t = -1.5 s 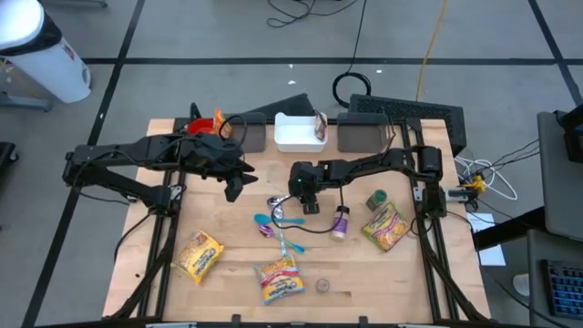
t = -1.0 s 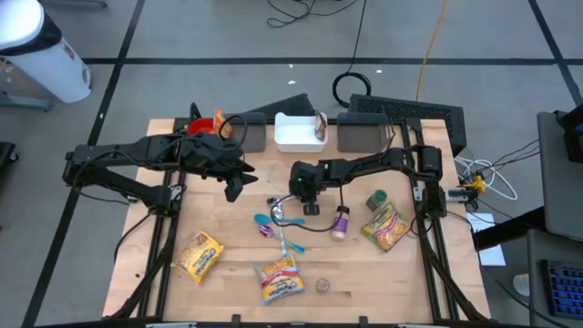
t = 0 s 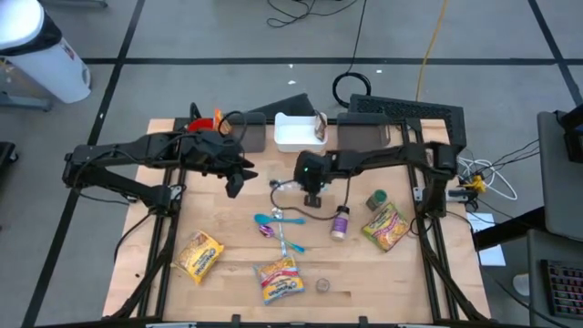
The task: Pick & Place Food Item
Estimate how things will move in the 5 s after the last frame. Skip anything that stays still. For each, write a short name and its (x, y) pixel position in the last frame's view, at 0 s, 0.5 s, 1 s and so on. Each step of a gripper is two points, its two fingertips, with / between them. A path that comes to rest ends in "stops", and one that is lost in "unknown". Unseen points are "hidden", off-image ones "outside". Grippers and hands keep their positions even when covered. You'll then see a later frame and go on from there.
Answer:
metal spoon with light blue handle: (298, 186) (300, 164) (301, 143) (302, 138) (302, 138) (302, 140) (304, 144) (304, 140) (302, 134) (302, 132) (304, 129)
robot's left gripper: (255, 165)/(258, 174) (253, 150)/(259, 156) (279, 133)/(285, 137) (287, 127)/(292, 130) (283, 124)/(289, 127) (286, 125)/(286, 126) (288, 129)/(288, 129) (287, 123)/(288, 123) (284, 120)/(284, 120) stops
robot's right gripper: (302, 189)/(302, 188) (310, 148)/(310, 147) (307, 146)/(307, 145) (307, 146)/(308, 145) (307, 146)/(307, 145) (306, 146)/(307, 145) (302, 149)/(305, 141) (304, 142)/(309, 132) (308, 140)/(314, 131) (311, 140)/(314, 135) (312, 138)/(312, 137)

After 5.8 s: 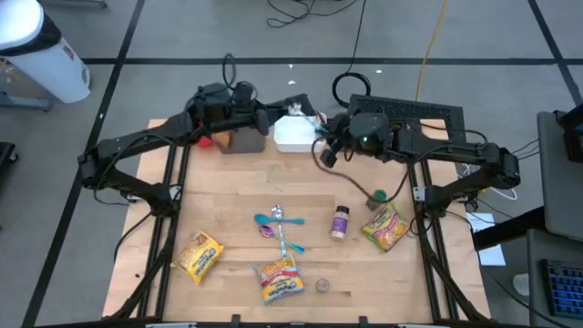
metal spoon with light blue handle: (309, 121) (336, 110) (355, 109) (360, 119) (359, 122) (355, 113) (337, 111) (323, 118) stops
robot's left gripper: (284, 107)/(287, 110) (266, 97)/(268, 103) (259, 96)/(261, 101) (254, 84)/(258, 89) (263, 88)/(267, 92) (271, 90)/(275, 94) (293, 94)/(296, 95) (301, 101)/(304, 102) stops
robot's right gripper: (318, 129)/(319, 127) (350, 108)/(351, 107) (363, 118)/(364, 117) (369, 129)/(370, 128) (368, 134)/(369, 133) (367, 131)/(367, 130) (342, 122)/(343, 121) (329, 128)/(330, 127) (323, 129)/(324, 127) (323, 129)/(323, 128) (321, 120)/(328, 110)

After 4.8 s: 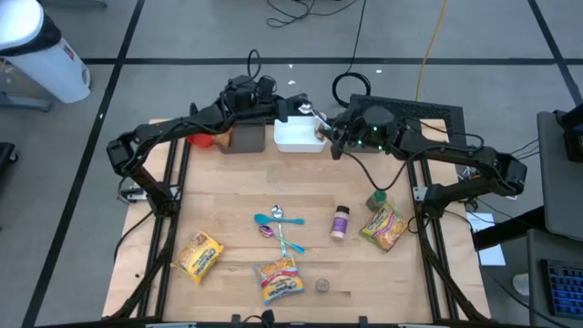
metal spoon with light blue handle: (321, 118) (320, 112) (318, 102) (318, 100) (317, 104) (316, 108) (317, 105) (319, 103) (343, 101) (358, 105) (359, 118)
robot's left gripper: (303, 104)/(303, 105) (301, 99)/(301, 99) (296, 88)/(296, 88) (295, 89)/(295, 89) (297, 90)/(297, 90) (298, 92)/(298, 92) (298, 91)/(299, 91) (296, 82)/(300, 84) (294, 79)/(297, 82) (298, 85)/(300, 89) (297, 84)/(300, 88)
robot's right gripper: (319, 129)/(324, 122) (324, 109)/(331, 98) (313, 118)/(319, 105) (317, 112)/(324, 99) (320, 109)/(326, 99) (322, 107)/(325, 103) (323, 106)/(324, 105) (325, 99)/(326, 98) (351, 95)/(351, 94) (359, 115)/(360, 114) (362, 126)/(362, 125)

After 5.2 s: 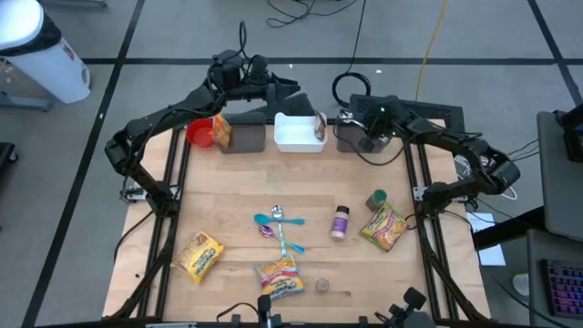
metal spoon with light blue handle: (359, 123) (358, 127) (357, 131) stops
robot's left gripper: (297, 83)/(300, 88) (296, 83)/(300, 87) (296, 84)/(300, 87) (297, 86)/(300, 89) (297, 87)/(301, 90) (297, 87)/(300, 91) (295, 85)/(298, 90) (267, 95)/(269, 102) (256, 133)/(257, 140) (251, 162)/(250, 169) (262, 151)/(263, 154)
robot's right gripper: (362, 128)/(363, 127) (362, 127)/(362, 127) (360, 134)/(360, 133) (358, 139)/(359, 139) (357, 138)/(358, 135) (355, 134)/(359, 128) (354, 118)/(359, 112) (354, 110)/(359, 105) (323, 140)/(327, 135) (297, 162)/(300, 158) (294, 158)/(295, 154)

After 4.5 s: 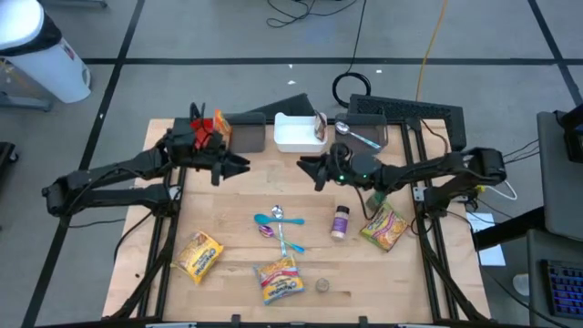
robot's left gripper: (251, 162)/(250, 169) (262, 151)/(263, 154) (279, 174)/(277, 179) (292, 209)/(293, 217) (280, 198)/(283, 209) (252, 204)/(256, 215) (244, 213)/(248, 223) (240, 224)/(248, 226) (245, 218)/(253, 218) (251, 220)/(259, 220) (255, 220)/(260, 219)
robot's right gripper: (297, 162)/(300, 158) (294, 158)/(295, 154) (306, 189)/(302, 183) (329, 207)/(327, 197) (313, 204)/(314, 195) (297, 210)/(298, 201) (287, 219)/(287, 211) stops

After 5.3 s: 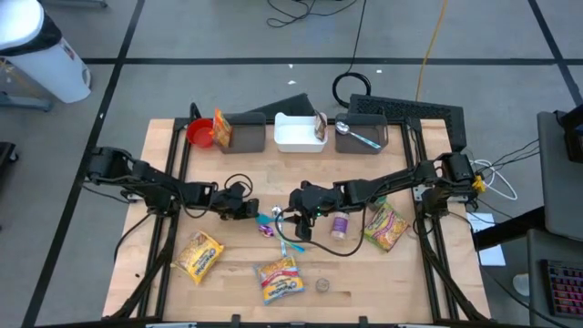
teal plastic spoon: (279, 220) (282, 220) (294, 205) (301, 159) (300, 148) stops
robot's left gripper: (258, 216)/(258, 216) (262, 217)/(262, 217) (275, 198)/(276, 198) (274, 145)/(274, 145) (272, 141)/(272, 141) stops
robot's right gripper: (284, 220)/(285, 212) (284, 220)/(285, 212) (302, 194)/(303, 186) (311, 166)/(315, 153) (302, 161)/(306, 147) (302, 154)/(306, 141) (303, 157)/(305, 146) (302, 156)/(304, 148) stops

